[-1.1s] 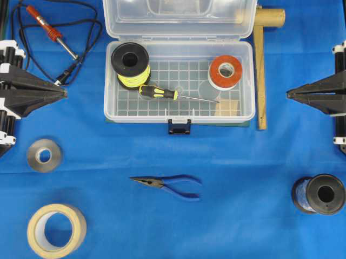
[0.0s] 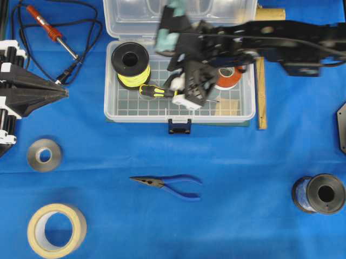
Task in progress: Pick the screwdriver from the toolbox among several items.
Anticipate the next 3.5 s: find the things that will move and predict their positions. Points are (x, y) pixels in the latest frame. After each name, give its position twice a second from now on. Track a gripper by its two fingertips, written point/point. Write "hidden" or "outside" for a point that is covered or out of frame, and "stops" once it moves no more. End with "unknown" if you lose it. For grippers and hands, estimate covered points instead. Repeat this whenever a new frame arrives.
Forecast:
yellow and black screwdriver: (177, 96) (177, 94) (176, 93) (172, 113) (166, 145) (164, 163) (167, 162) (169, 160)
robot's right gripper: (166, 88)/(174, 67) (163, 105)/(171, 83) (165, 101)/(170, 91) (166, 90)/(171, 77) (155, 152)/(159, 140) (147, 173)/(150, 162) (148, 176)/(157, 146) (173, 147)/(180, 109)

